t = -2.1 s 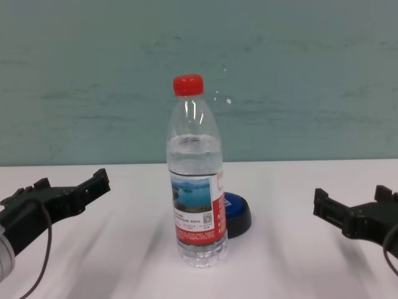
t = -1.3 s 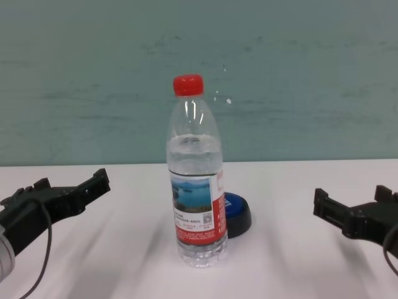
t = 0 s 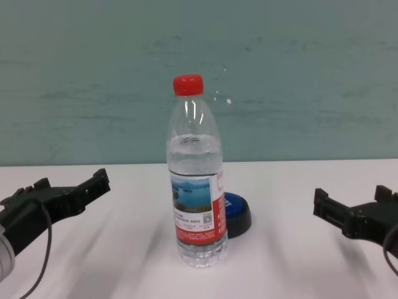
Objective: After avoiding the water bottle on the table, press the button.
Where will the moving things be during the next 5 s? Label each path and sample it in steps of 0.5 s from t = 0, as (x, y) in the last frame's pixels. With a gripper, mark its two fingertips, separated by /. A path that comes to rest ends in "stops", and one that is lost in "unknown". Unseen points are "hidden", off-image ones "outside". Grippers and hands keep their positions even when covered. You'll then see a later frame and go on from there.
left gripper: (104, 179)/(46, 188) (104, 179)/(46, 188) (104, 180)/(45, 189) (99, 185)/(40, 193) (92, 187)/(32, 194) (84, 187)/(24, 194) (82, 189)/(20, 195) (87, 196)/(25, 200) (94, 202)/(31, 205) (106, 204)/(43, 205) (119, 204)/(55, 205)

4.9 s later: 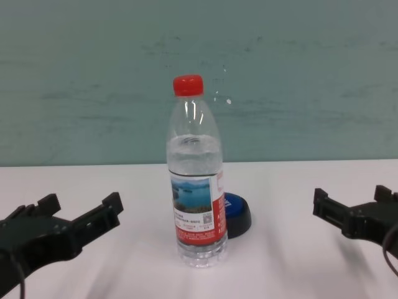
left gripper: (116, 204)/(52, 205) (128, 205)/(64, 205) (136, 208)/(73, 208) (146, 204)/(81, 204) (147, 202)/(83, 203) (147, 201)/(82, 202) (146, 200)/(82, 201) (125, 196)/(62, 198) (106, 186)/(44, 189) (98, 171)/(38, 176) (101, 162)/(43, 166)

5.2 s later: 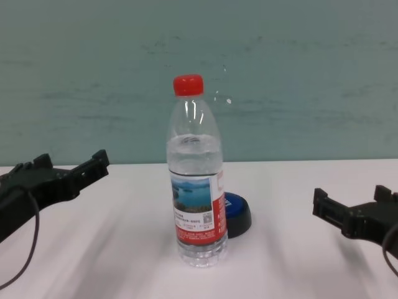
left gripper: (103, 159)/(46, 163) (113, 154)/(58, 156) (122, 146)/(67, 147) (129, 143)/(75, 143) (135, 143)/(81, 143) (140, 143)/(87, 141) (144, 141)/(92, 139) (148, 140)/(97, 137) (153, 140)/(103, 137) (149, 140)/(99, 138) (138, 139)/(87, 138)

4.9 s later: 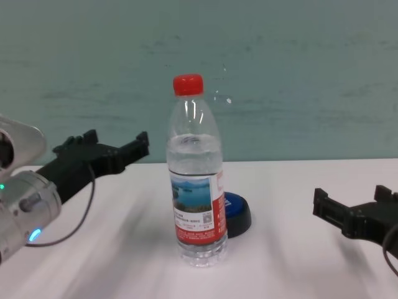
left gripper: (144, 140)/(93, 138) (113, 132)/(62, 136) (80, 127)/(26, 135) (60, 131)/(6, 140) (53, 139)/(0, 149) (53, 149)/(1, 158) (61, 160)/(3, 166) (79, 172)/(19, 174) (100, 185)/(39, 184) (105, 187)/(43, 187) (104, 187)/(43, 187)
right gripper: (318, 199)/(381, 196) (318, 199)/(381, 196) (318, 199)/(381, 196) (318, 199)/(381, 196) (318, 199)/(381, 196) (318, 199)/(381, 196) (318, 199)/(381, 196) (318, 199)/(381, 196) (317, 199)/(379, 195) (313, 194)/(374, 190) (312, 181)/(371, 177)

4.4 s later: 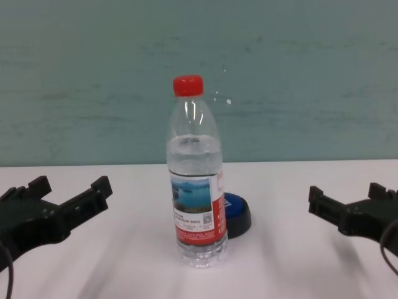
right gripper: (313, 197)/(375, 193) (312, 184)/(371, 180) (311, 170)/(368, 166) (310, 157)/(364, 153) (296, 152)/(348, 147) (282, 155)/(332, 149) (268, 158)/(315, 151) (254, 161)/(299, 153) (242, 166)/(286, 158) (237, 176)/(279, 167) (234, 184)/(276, 176)

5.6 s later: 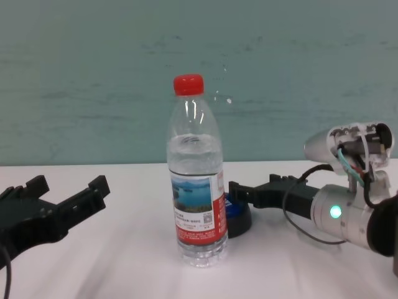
right gripper: (233, 189)/(274, 181) (234, 187)/(276, 179) (238, 174)/(280, 166) (244, 168)/(287, 161) (252, 162)/(297, 155) (269, 157)/(316, 150) (280, 154)/(331, 147) (280, 154)/(335, 146) (275, 162)/(331, 154) (273, 170)/(333, 160) (269, 177)/(329, 167)

